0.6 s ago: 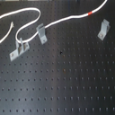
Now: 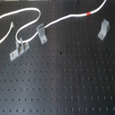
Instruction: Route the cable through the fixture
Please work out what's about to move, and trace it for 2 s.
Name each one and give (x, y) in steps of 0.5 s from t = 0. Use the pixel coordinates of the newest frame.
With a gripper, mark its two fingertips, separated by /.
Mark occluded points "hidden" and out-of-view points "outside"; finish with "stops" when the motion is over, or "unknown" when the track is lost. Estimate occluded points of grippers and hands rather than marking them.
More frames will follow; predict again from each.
white cable with red band: (43, 24) (43, 23) (44, 22) (45, 23) (46, 23)
robot gripper: outside outside (104, 9)/(105, 7) (101, 12)/(103, 11) (98, 16)/(100, 14)

